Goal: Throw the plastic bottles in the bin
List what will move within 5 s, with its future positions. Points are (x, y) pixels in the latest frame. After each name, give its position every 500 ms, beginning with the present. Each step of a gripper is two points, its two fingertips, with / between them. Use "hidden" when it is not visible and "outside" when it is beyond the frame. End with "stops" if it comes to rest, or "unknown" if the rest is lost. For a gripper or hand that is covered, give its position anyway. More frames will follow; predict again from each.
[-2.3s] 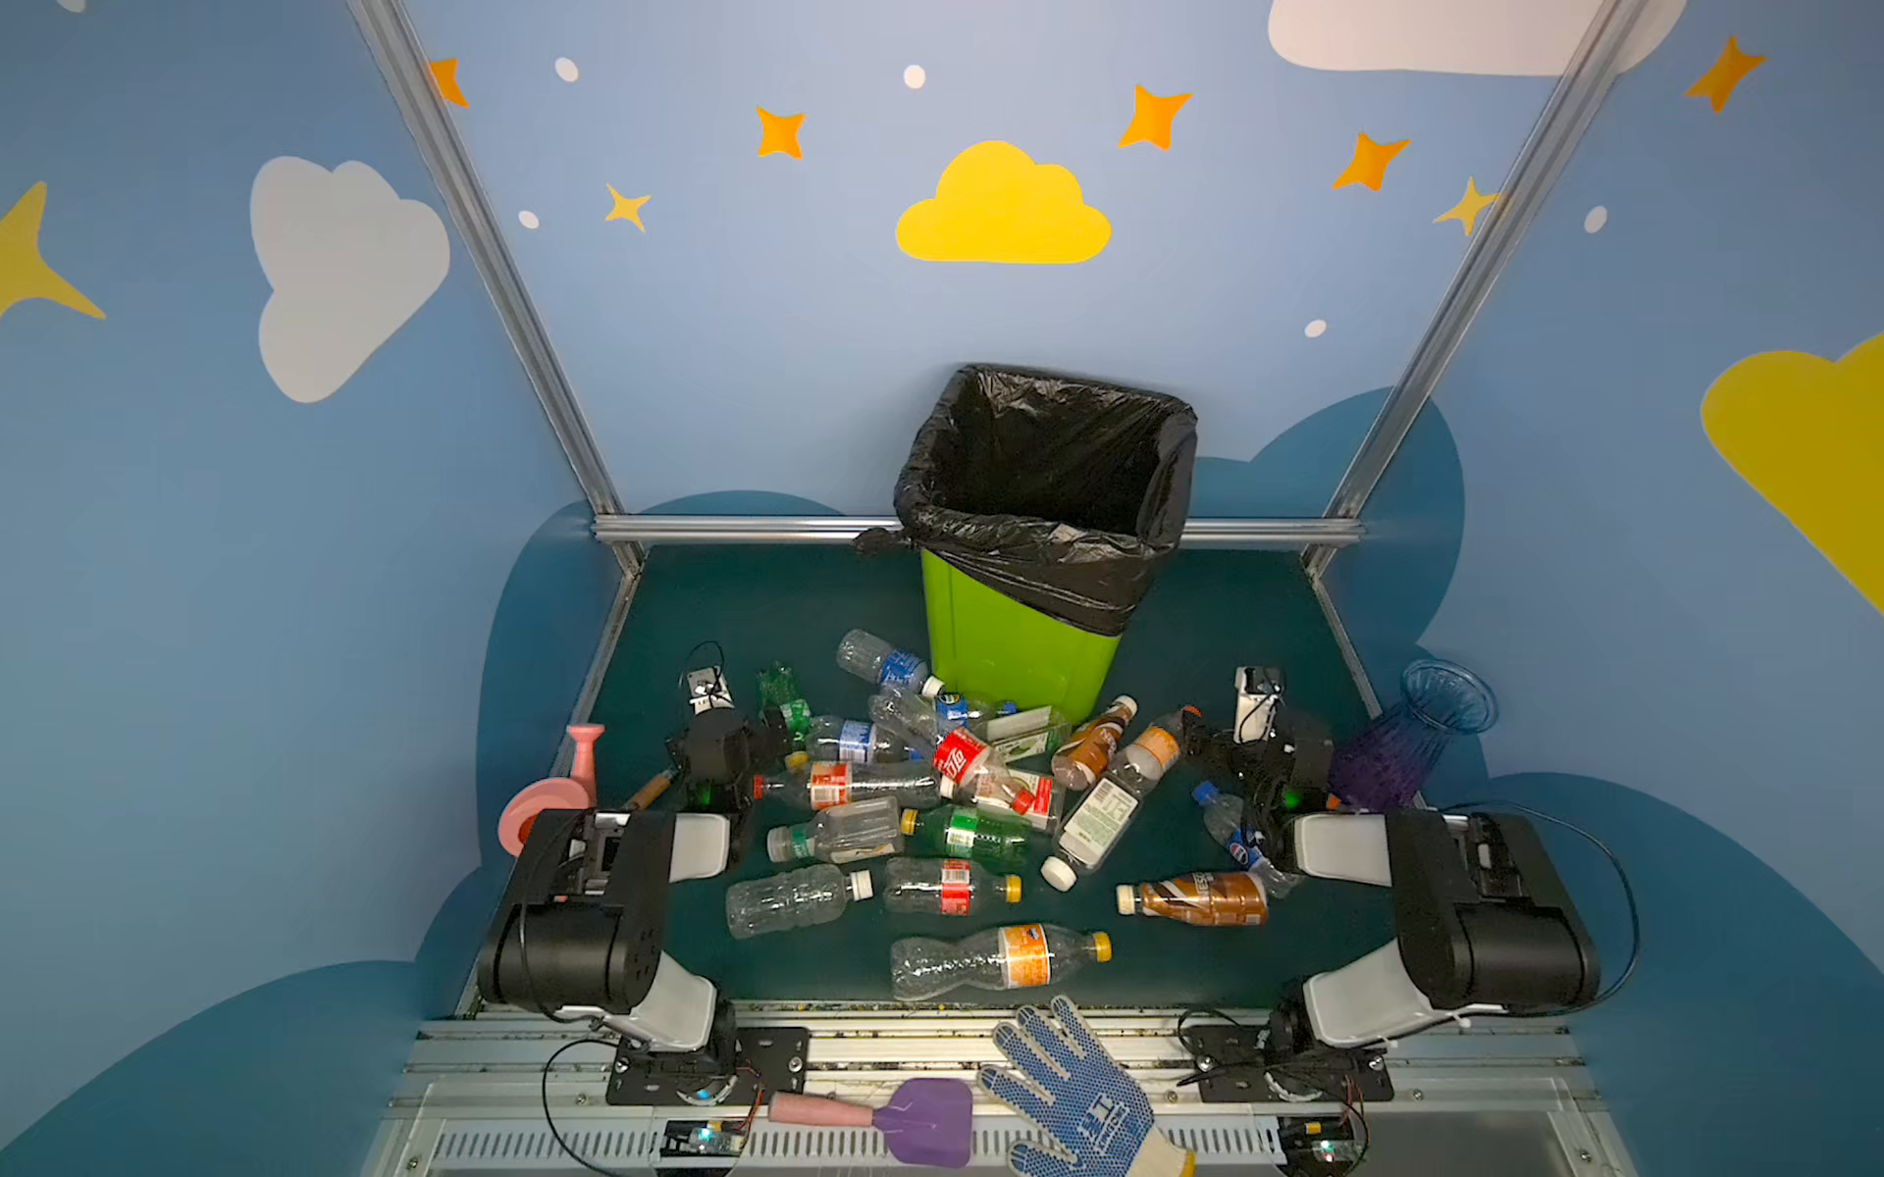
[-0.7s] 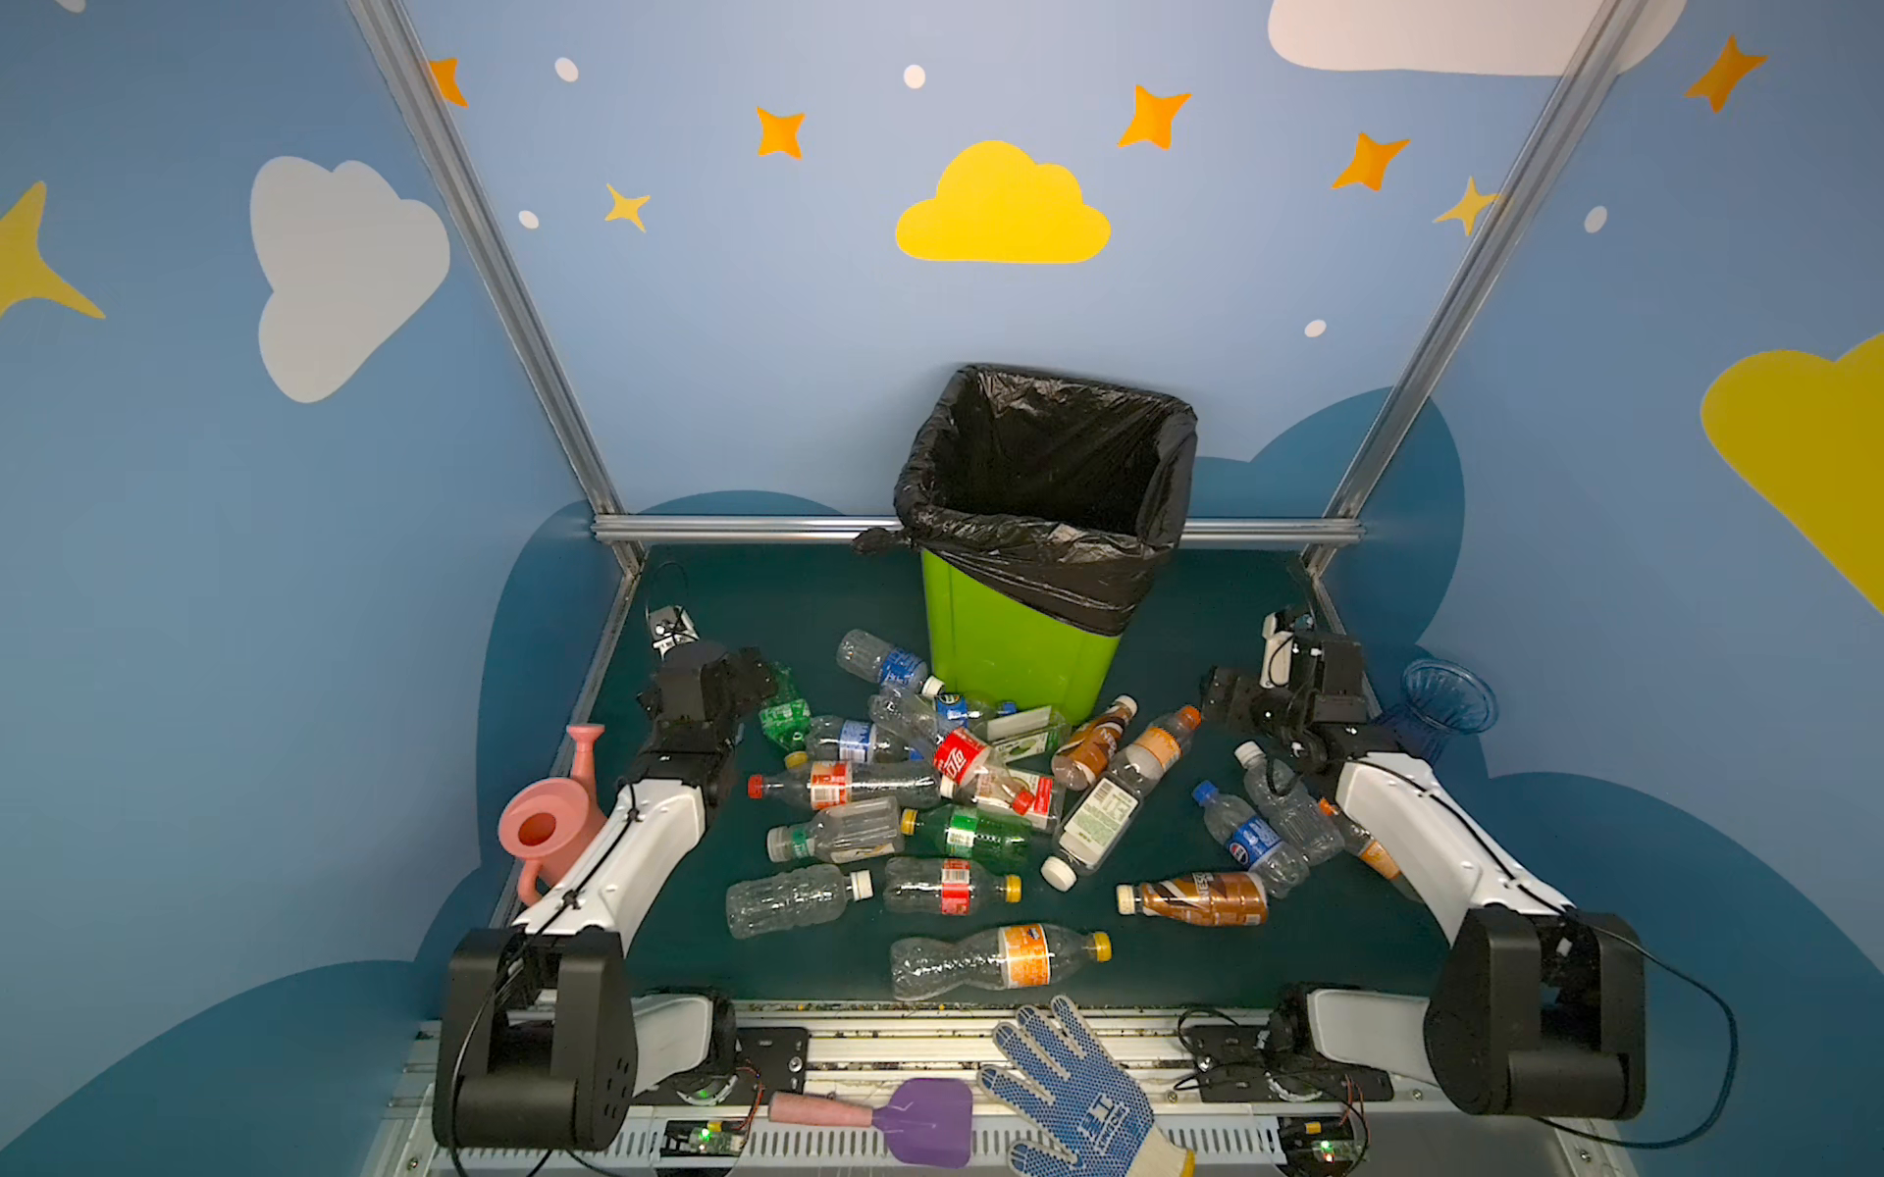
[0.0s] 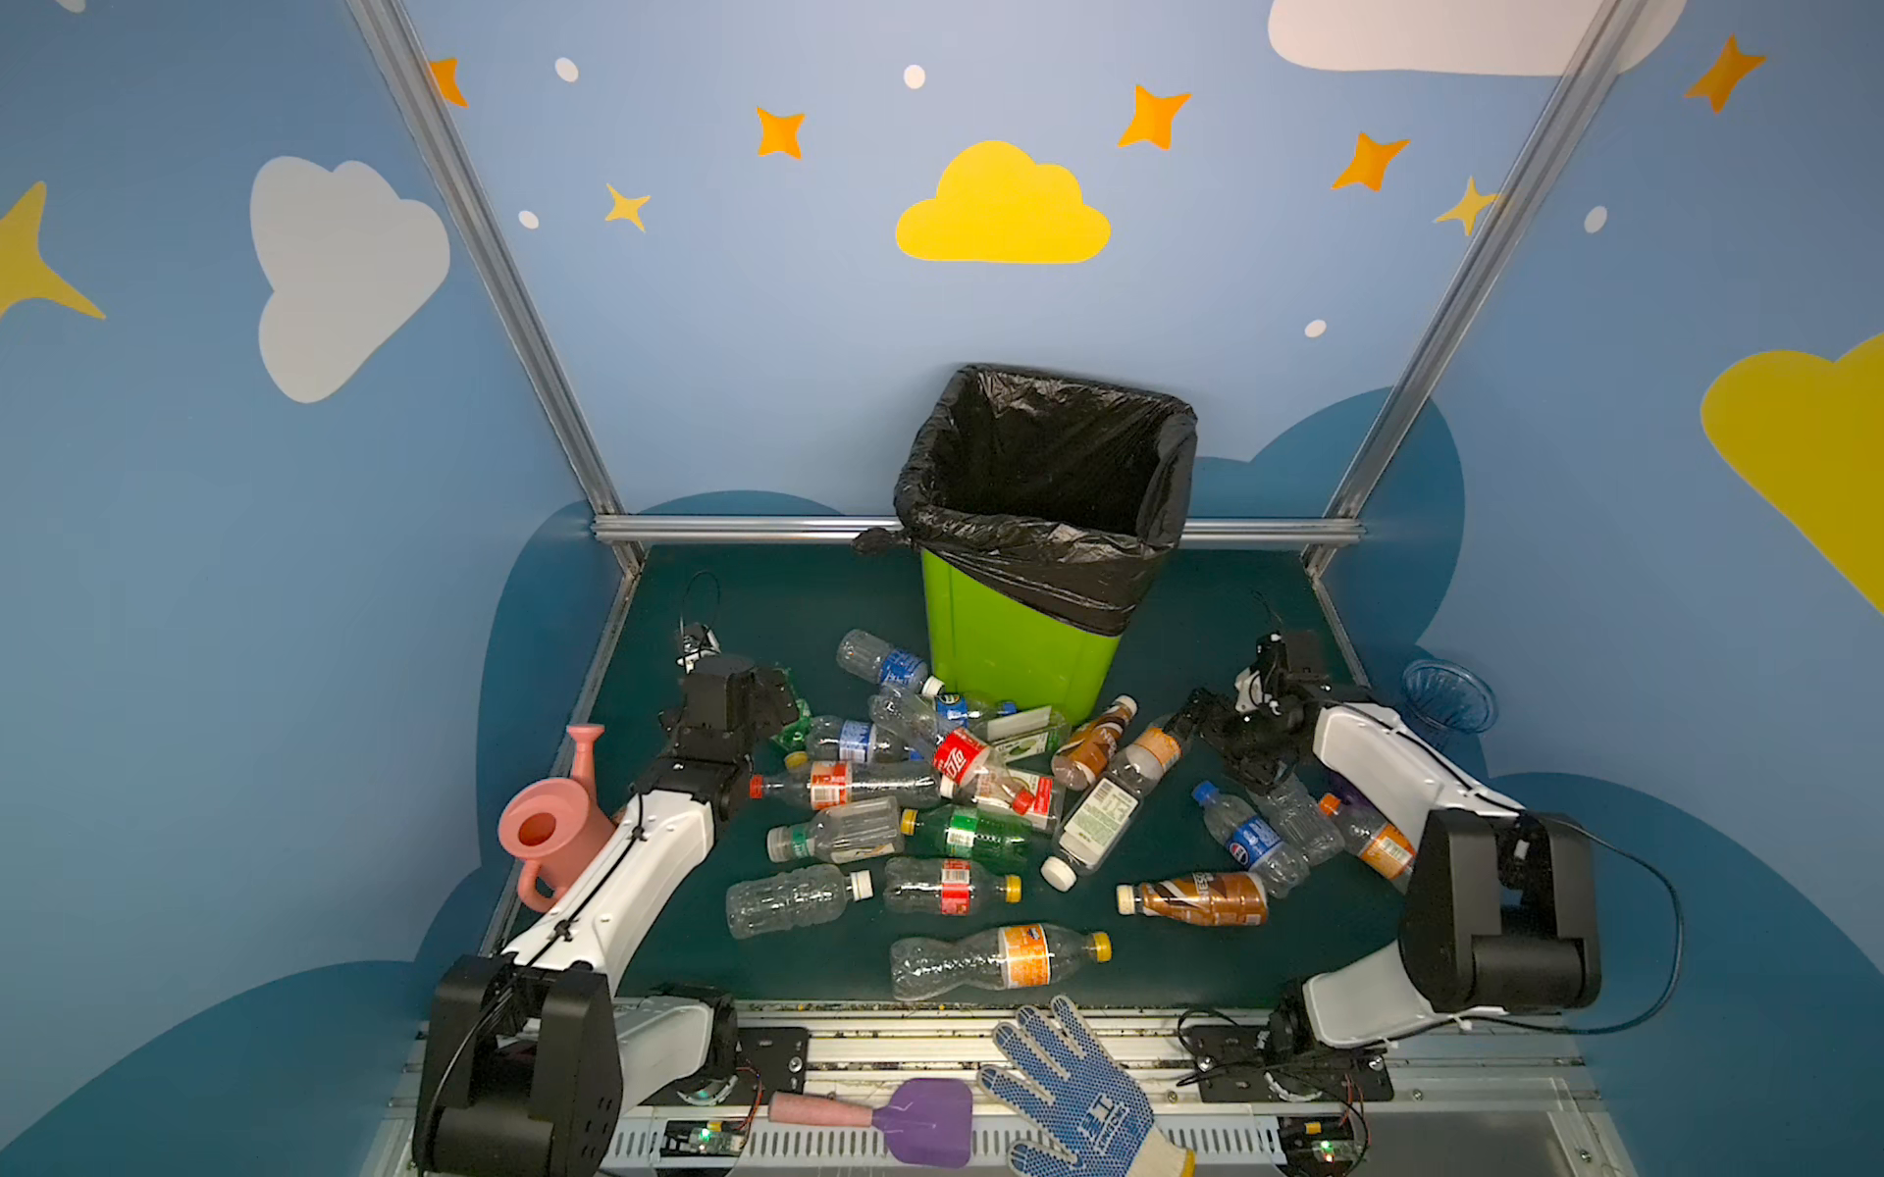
clear bottle with orange cap and label: (1148, 756) (1151, 755) (1154, 753) (1198, 669) (1364, 462) hidden hidden hidden hidden hidden hidden
clear bottle with red label: (936, 739) (936, 739) (936, 739) (936, 739) (936, 739) (936, 739) (936, 739) (936, 739) (936, 739) (940, 726) (959, 662)
left gripper: (762, 680)/(795, 721) (764, 681)/(795, 723) (764, 683)/(794, 724) (759, 683)/(788, 724) (757, 684)/(786, 726) (761, 688)/(791, 730) (769, 693)/(799, 734) (777, 697)/(807, 739) (749, 706)/(782, 742) (727, 712)/(763, 745) (729, 714)/(764, 748)
right gripper: (1183, 744)/(1186, 697) (1183, 751)/(1172, 706) (1182, 755)/(1160, 716) (1219, 677)/(1195, 644) (1348, 461)/(1374, 464) (1335, 446)/(1381, 458) (1200, 605)/(1219, 588) (1066, 765)/(1057, 718) (999, 767)/(1009, 725) (948, 757)/(975, 720) (966, 704)/(996, 670)

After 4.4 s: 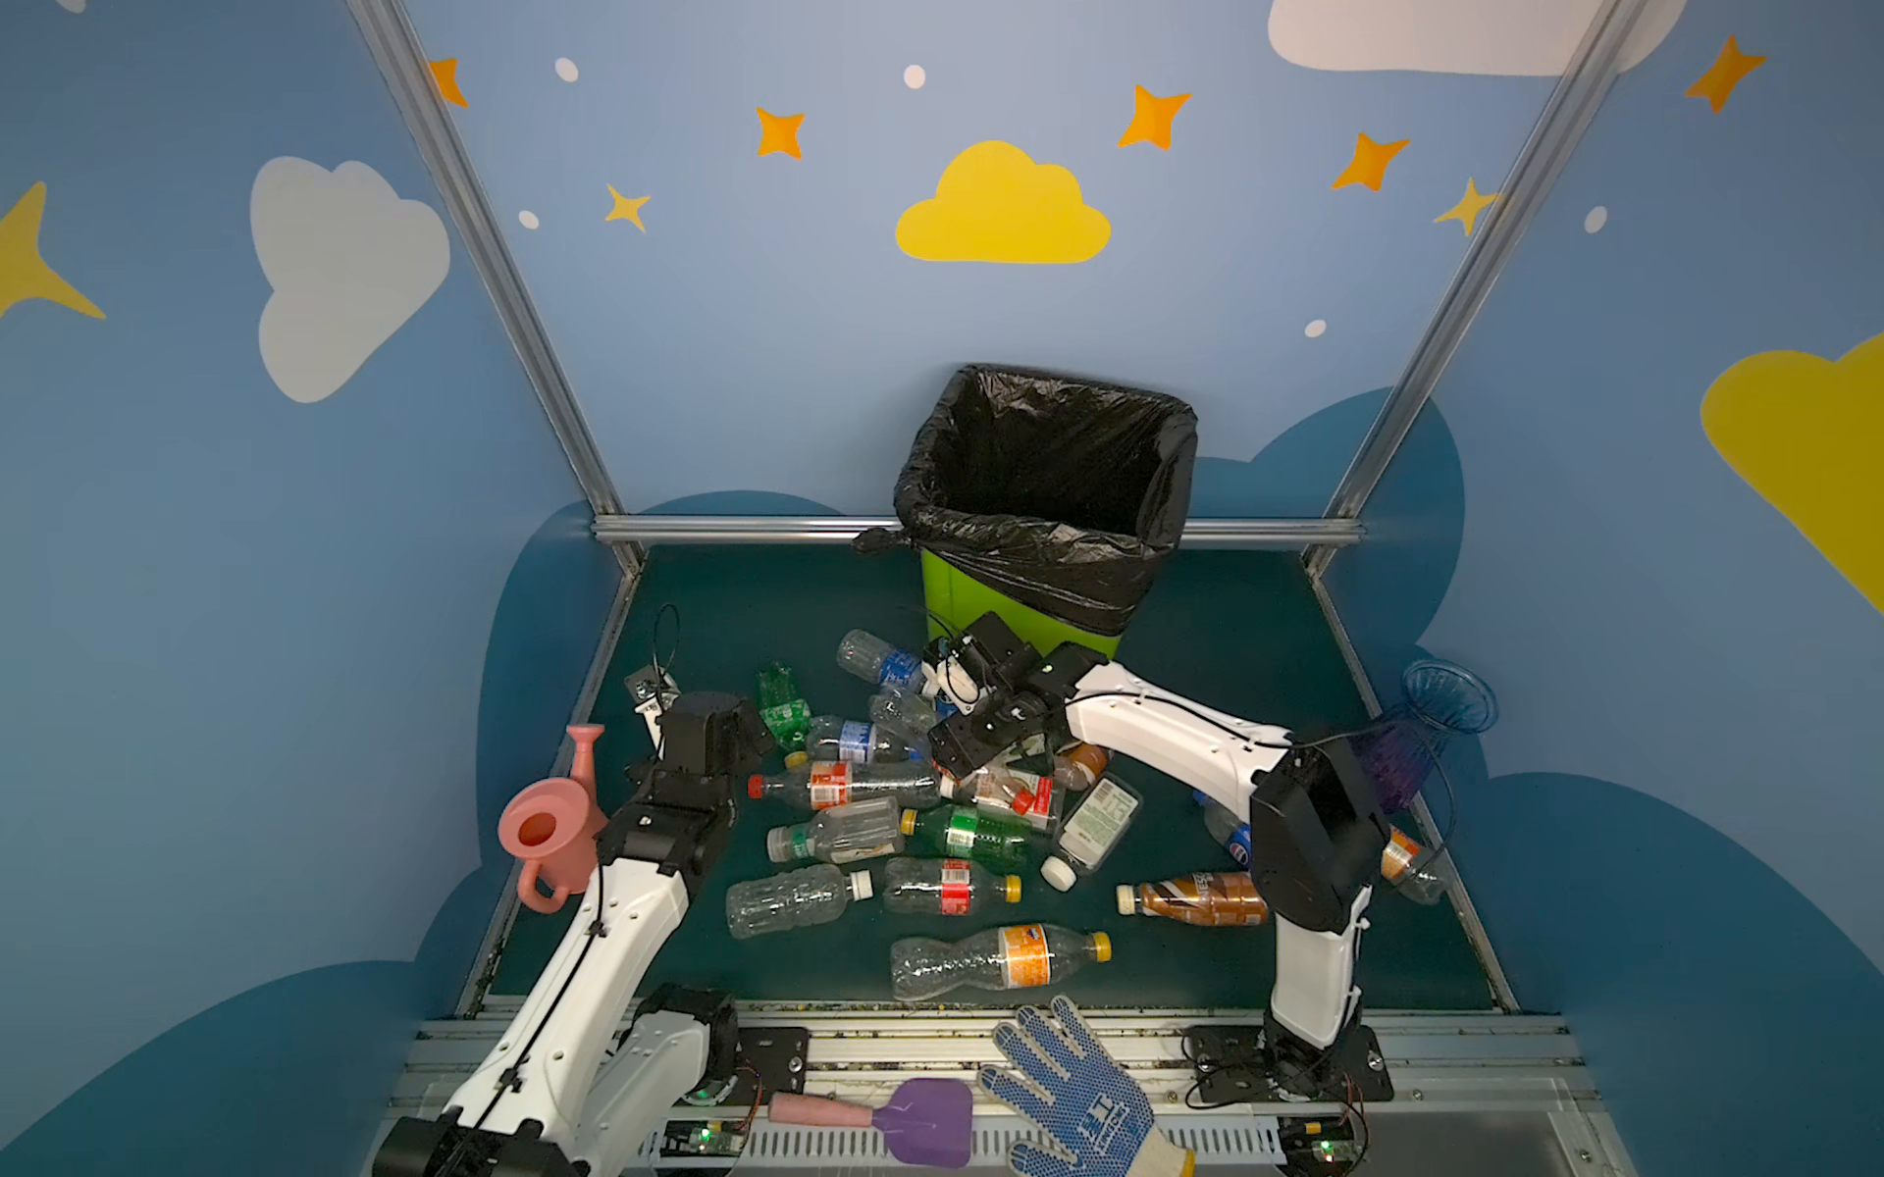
clear bottle with red label: (936, 739) (955, 674) (974, 610) (1095, 411) (1183, 271) hidden hidden hidden hidden hidden hidden
left gripper: (727, 712)/(762, 744) (728, 713)/(764, 747) (730, 715)/(765, 750) (747, 712)/(780, 750) (763, 709)/(795, 750) (778, 709)/(810, 751) (801, 709)/(834, 752) (816, 709)/(849, 753) stops
right gripper: (945, 768)/(971, 730) (962, 714)/(992, 680) (980, 661)/(1012, 631) (1072, 469)/(1123, 466) (1180, 360)/(1271, 357) (1248, 476)/(1356, 442) (1261, 666)/(1318, 627) (1267, 787)/(1298, 746) (1261, 799)/(1304, 764) (1250, 786)/(1297, 772) (1243, 766)/(1286, 755)

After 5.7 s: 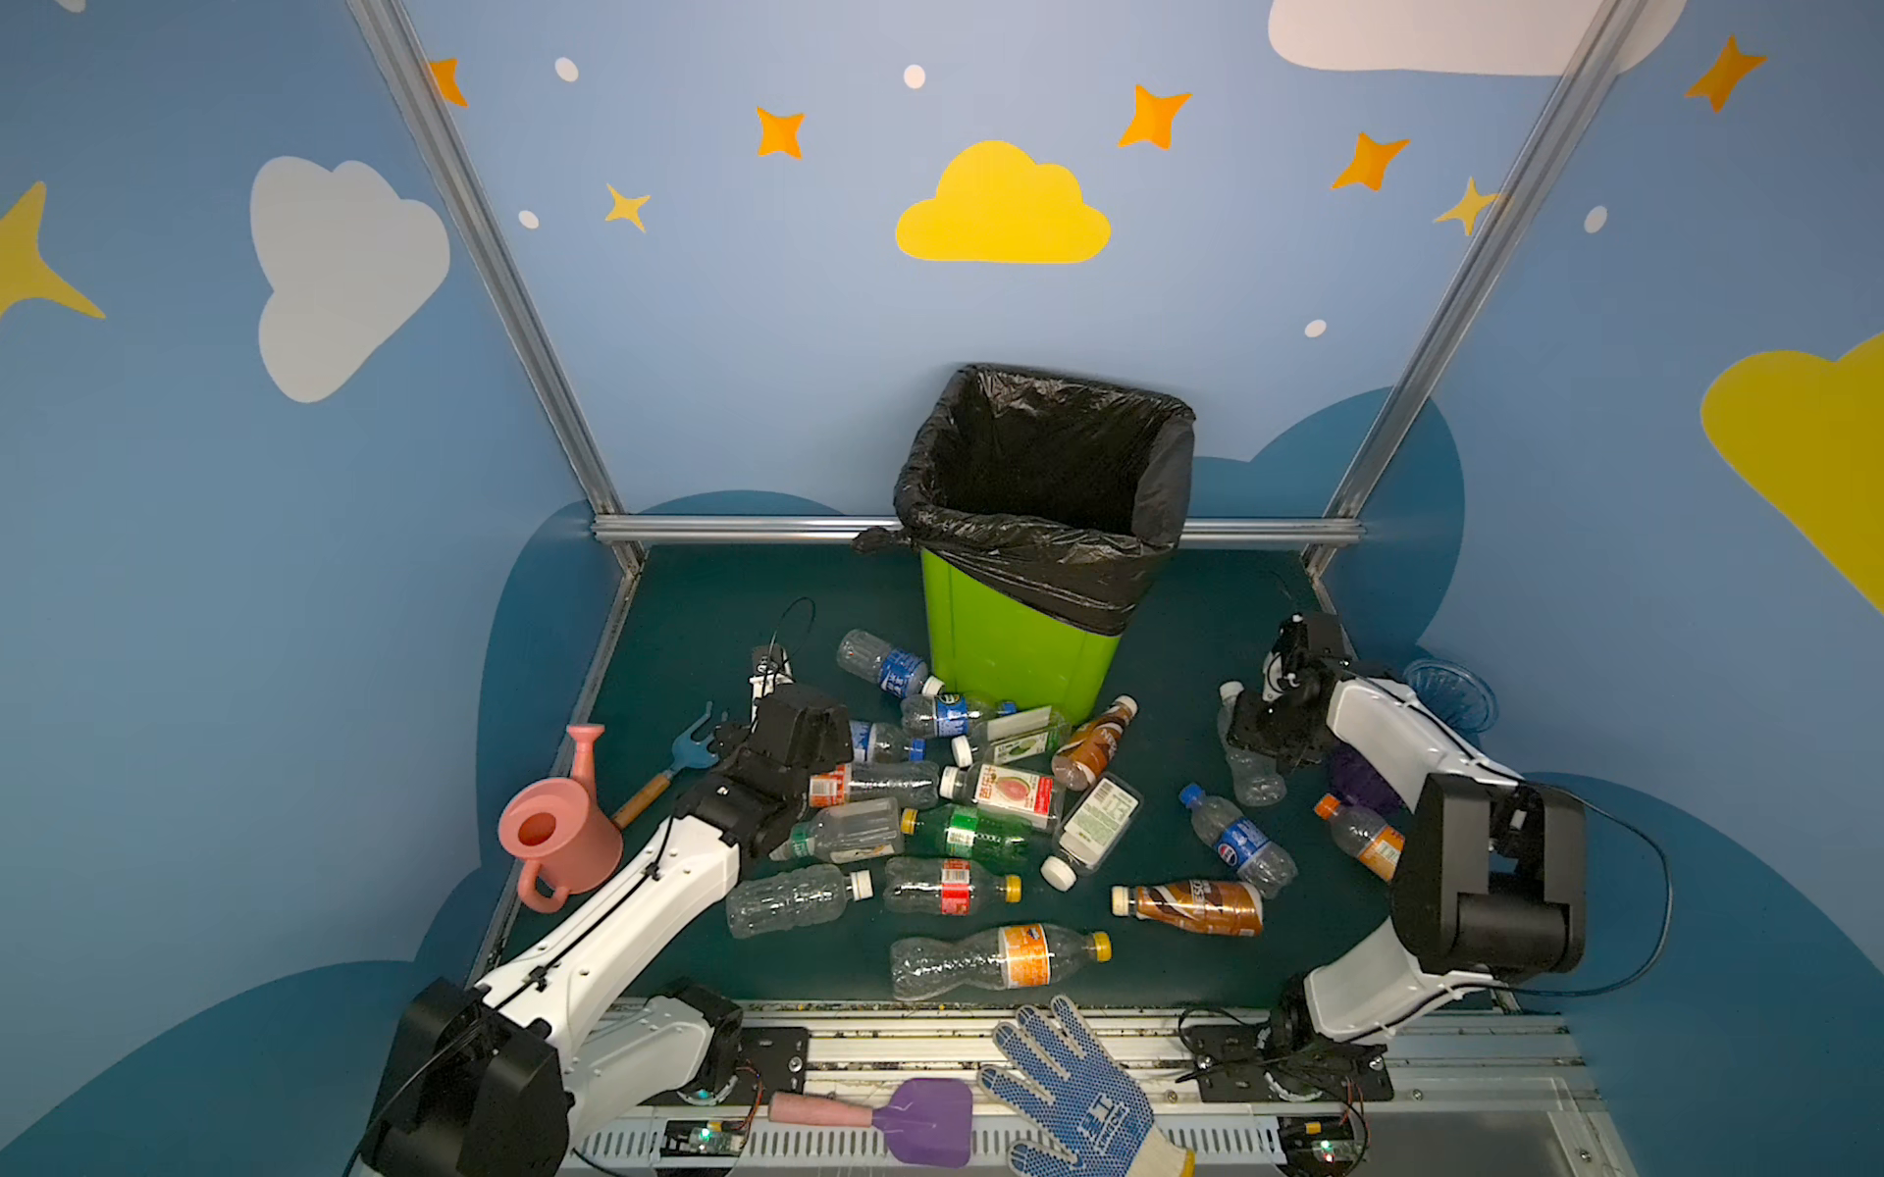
clear bottle with white cap: (1248, 747) (1335, 533) (1422, 318) hidden hidden hidden hidden hidden hidden hidden hidden
blue-label bottle with white cap: (886, 665) (886, 665) (886, 665) (886, 665) (886, 665) (886, 665) (886, 665) (886, 665) (795, 559) (783, 259) hidden
left gripper: (815, 709)/(848, 753) (795, 706)/(826, 749) (774, 703)/(804, 744) (774, 693)/(803, 734) (804, 657)/(830, 699) (861, 629)/(848, 682) (879, 631)/(848, 682) (880, 641)/(862, 671) (780, 533)/(762, 571) (780, 209)/(786, 277) (903, 358)/(928, 418)
right gripper: (1233, 739)/(1272, 733) (1314, 538)/(1364, 546) (1395, 338)/(1457, 359) (1139, 491)/(1162, 437) (1242, 653)/(1276, 607) (1289, 740)/(1331, 696) (1298, 758)/(1342, 716) (1304, 762)/(1348, 718) (1307, 759)/(1351, 715) (1313, 759)/(1357, 715) (1332, 796)/(1376, 752)

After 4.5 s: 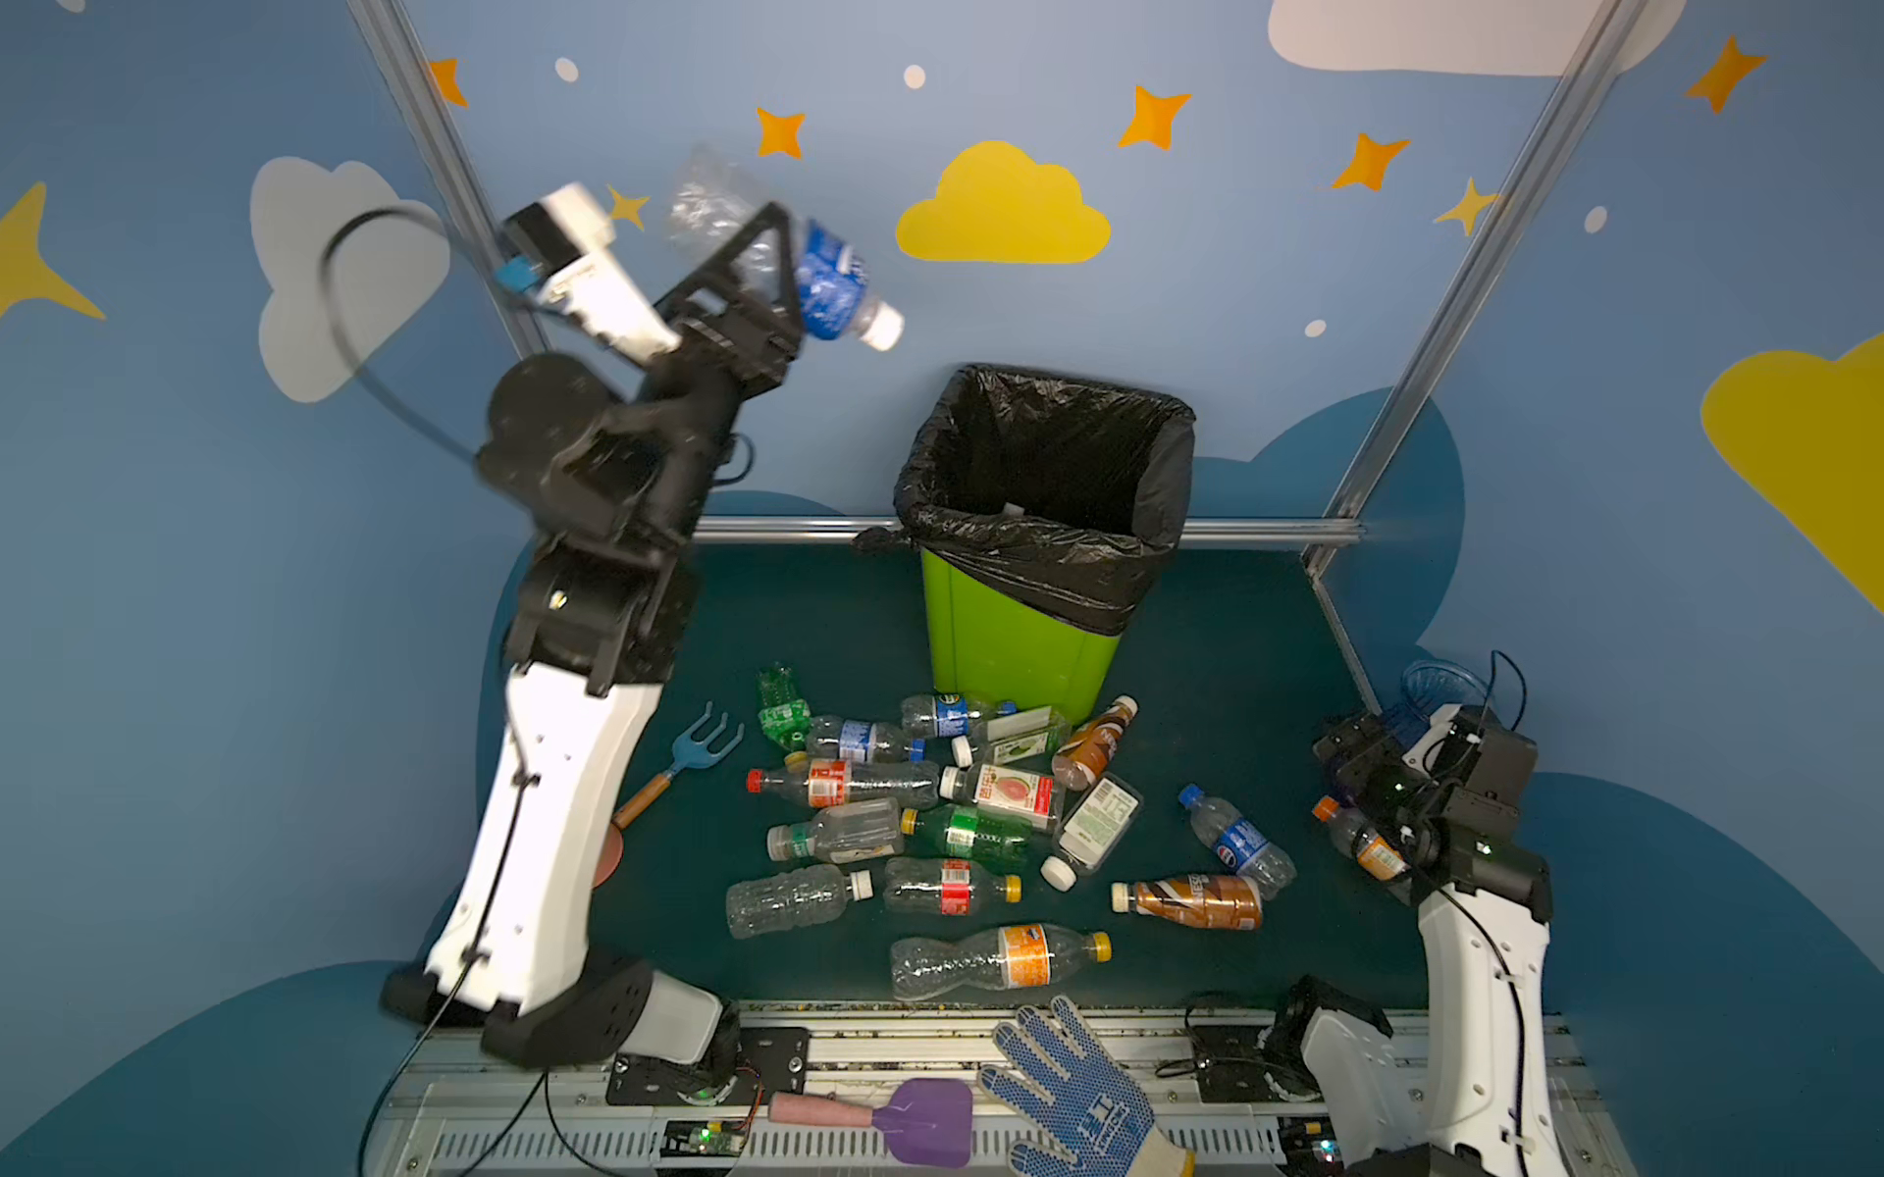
clear bottle with orange cap and label: (1378, 853) (1378, 853) (1379, 850) (1378, 847) (1378, 847) (1378, 844) (1381, 844) (1395, 852) (1394, 870) (1458, 789) (1471, 576)
left gripper: (780, 209)/(786, 277) (903, 358)/(928, 418) (927, 482)/(953, 532) (918, 530)/(942, 577) (921, 544)/(942, 591) (921, 544)/(942, 591) (920, 543)/(940, 590) (918, 541)/(939, 588) (918, 541)/(939, 588) (855, 556)/(875, 605) (807, 598)/(833, 644)
right gripper: (1313, 759)/(1357, 715) (1332, 796)/(1376, 752) (1349, 840)/(1397, 800) (1375, 874)/(1422, 836) (1384, 883)/(1425, 836) (1386, 883)/(1422, 830) (1394, 877)/(1418, 821) (1406, 878)/(1402, 825) (1401, 894)/(1391, 844) (1450, 815)/(1441, 760) (1448, 571)/(1474, 569)

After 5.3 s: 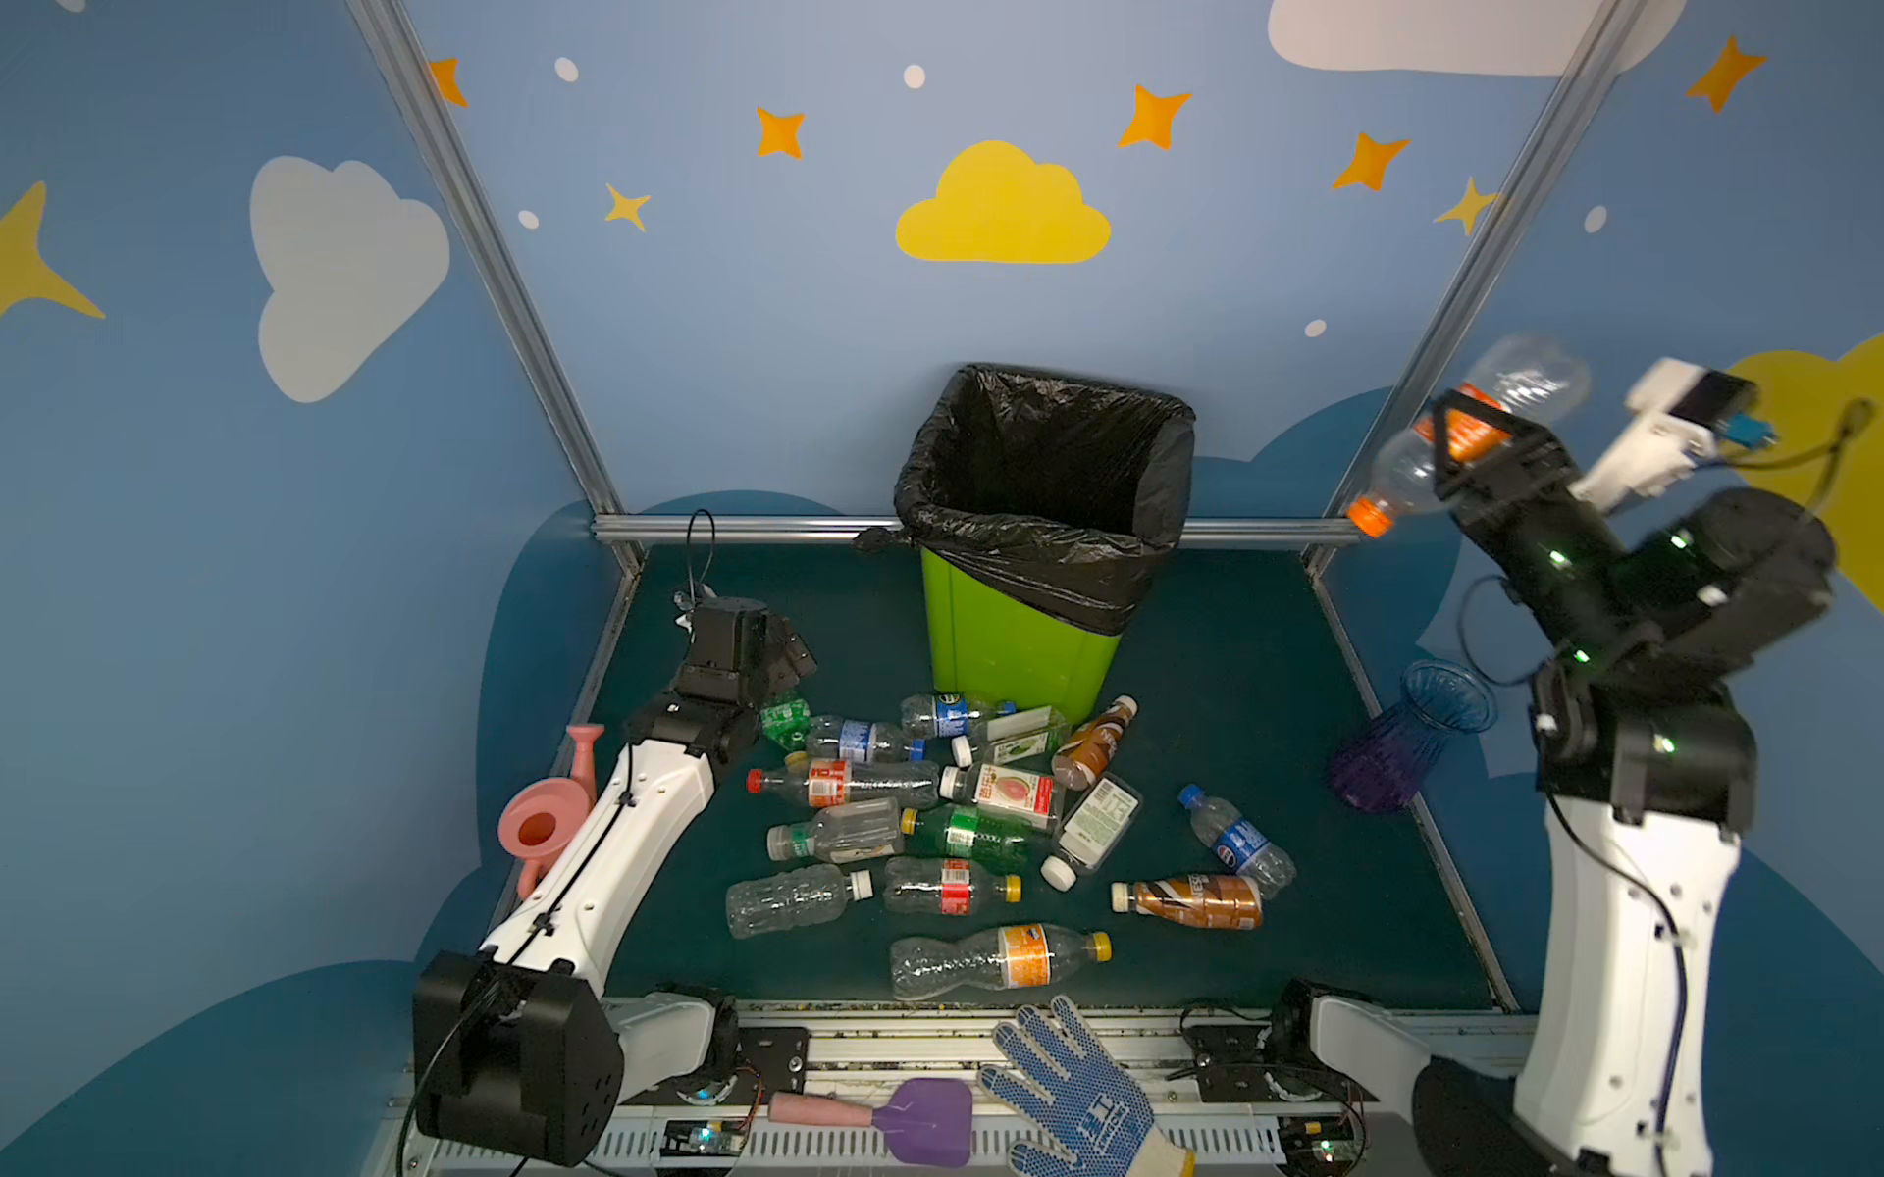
clear bottle with orange cap and label: (1469, 433) (1110, 462) hidden hidden hidden hidden hidden hidden hidden hidden hidden
green bottle with yellow cap: (783, 712) (783, 712) (783, 712) (783, 712) (783, 712) (745, 650) (714, 516) (754, 247) hidden hidden hidden
left gripper: (783, 627)/(813, 671) (781, 637)/(808, 680) (775, 649)/(810, 683) (765, 675)/(827, 677) (764, 705)/(832, 691) (732, 646)/(786, 635) (705, 517)/(754, 503) (793, 288)/(840, 272) (874, 341)/(951, 366) (814, 498)/(864, 533) (799, 602)/(828, 651)
right gripper: (1437, 403)/(1489, 441) (1180, 435)/(1216, 431) (1302, 581)/(1308, 511) (1273, 676)/(1295, 631) (1299, 696)/(1325, 652) (1317, 706)/(1349, 662) (1328, 714)/(1363, 670) (1332, 714)/(1367, 669) (1332, 725)/(1367, 680) (1306, 758)/(1335, 716) (1234, 794)/(1261, 751)

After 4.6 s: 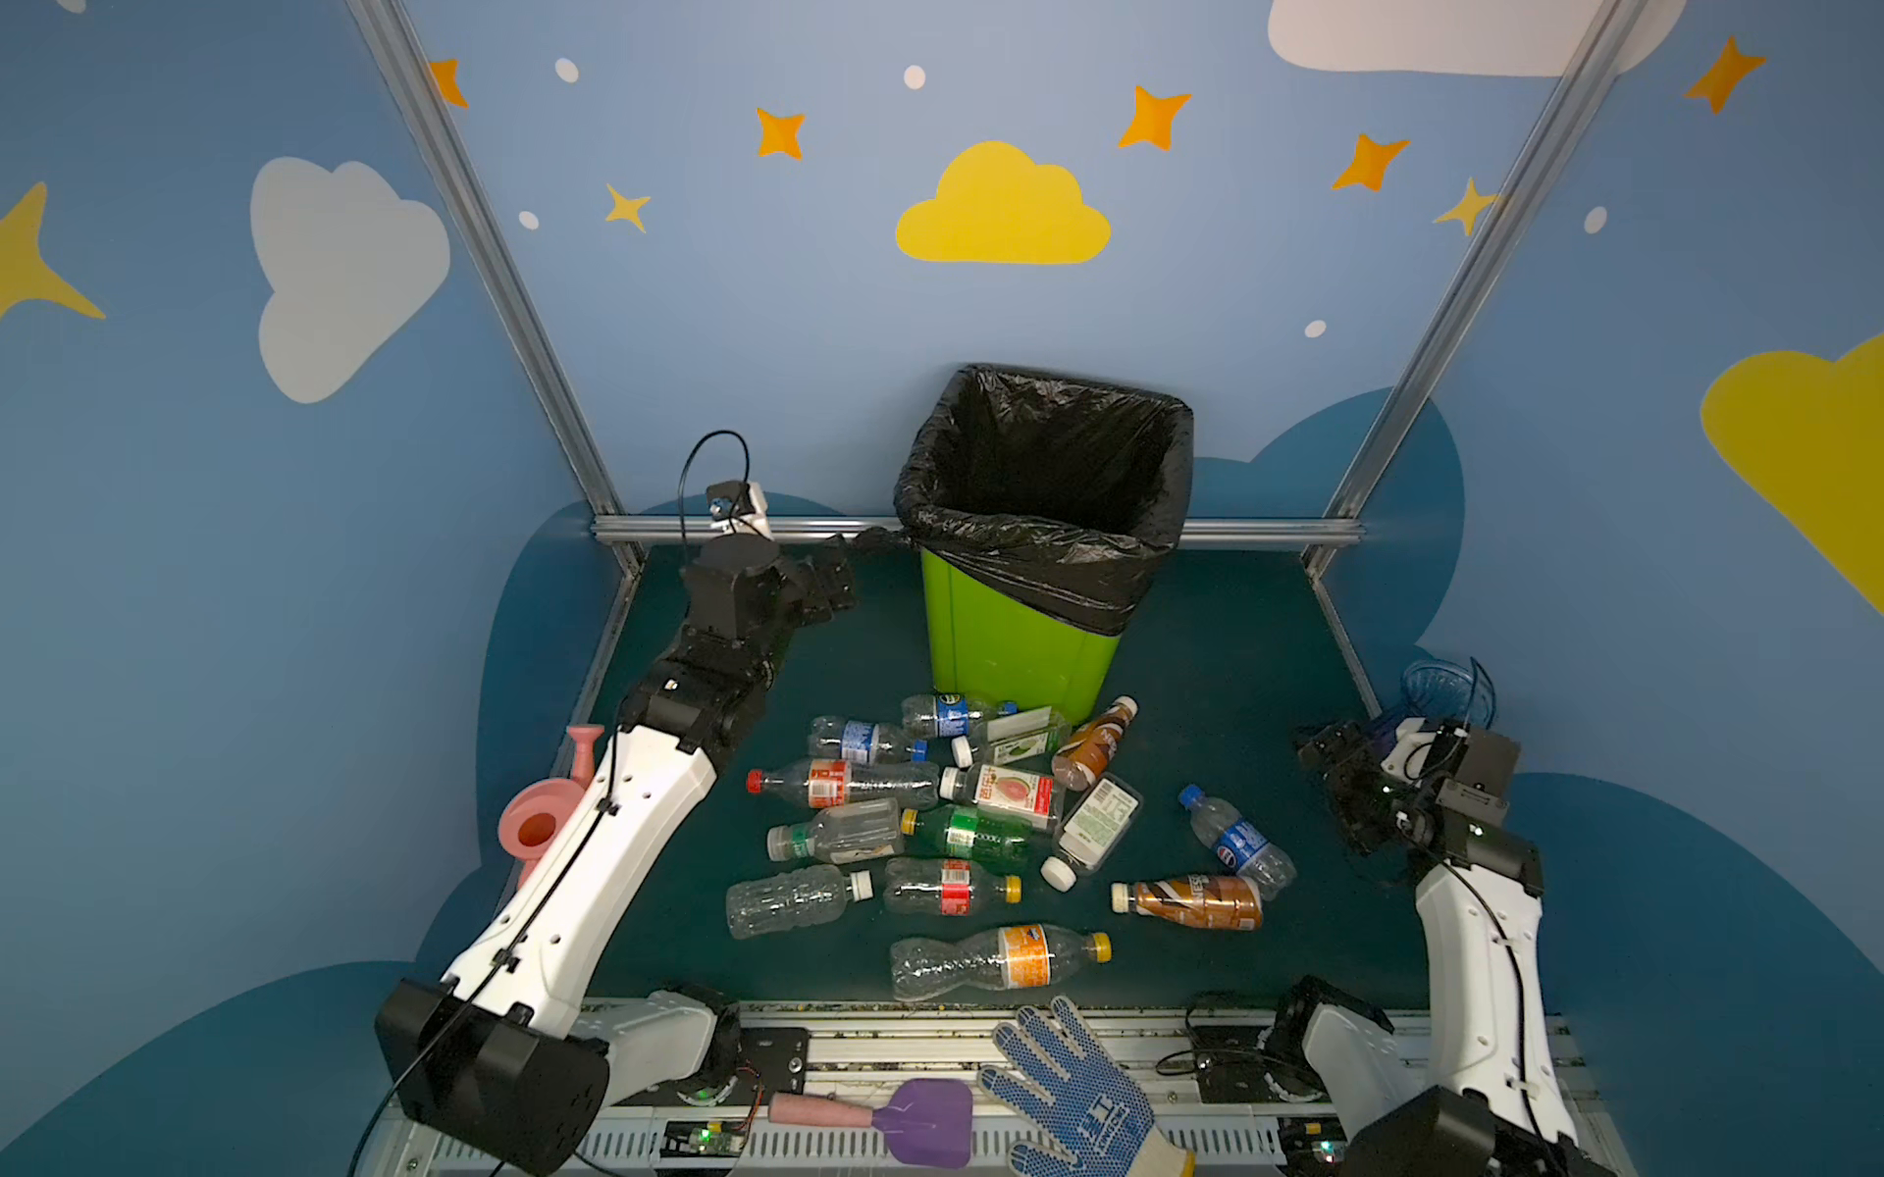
blue-label bottle with blue cap: (1236, 839) (1236, 839) (1236, 839) (1229, 843) (1218, 846) (1224, 812) (1343, 648) (1231, 518) hidden hidden hidden
left gripper: (824, 547)/(854, 594) (792, 616)/(822, 665) (784, 632)/(815, 684) (780, 637)/(812, 689) (776, 643)/(808, 693) (770, 648)/(802, 697) (760, 661)/(793, 708) (757, 677)/(792, 724) (755, 683)/(788, 730) (797, 696)/(825, 745) (928, 749)/(958, 801)
right gripper: (1301, 765)/(1328, 724) (1218, 802)/(1244, 758) (1203, 820)/(1230, 773) (1196, 827)/(1234, 792) (1189, 827)/(1235, 812) (1201, 794)/(1244, 790) (1323, 631)/(1367, 642) (1271, 487)/(1304, 469) (1287, 455)/(1363, 444) (1280, 631)/(1330, 606) (1271, 727)/(1303, 686)

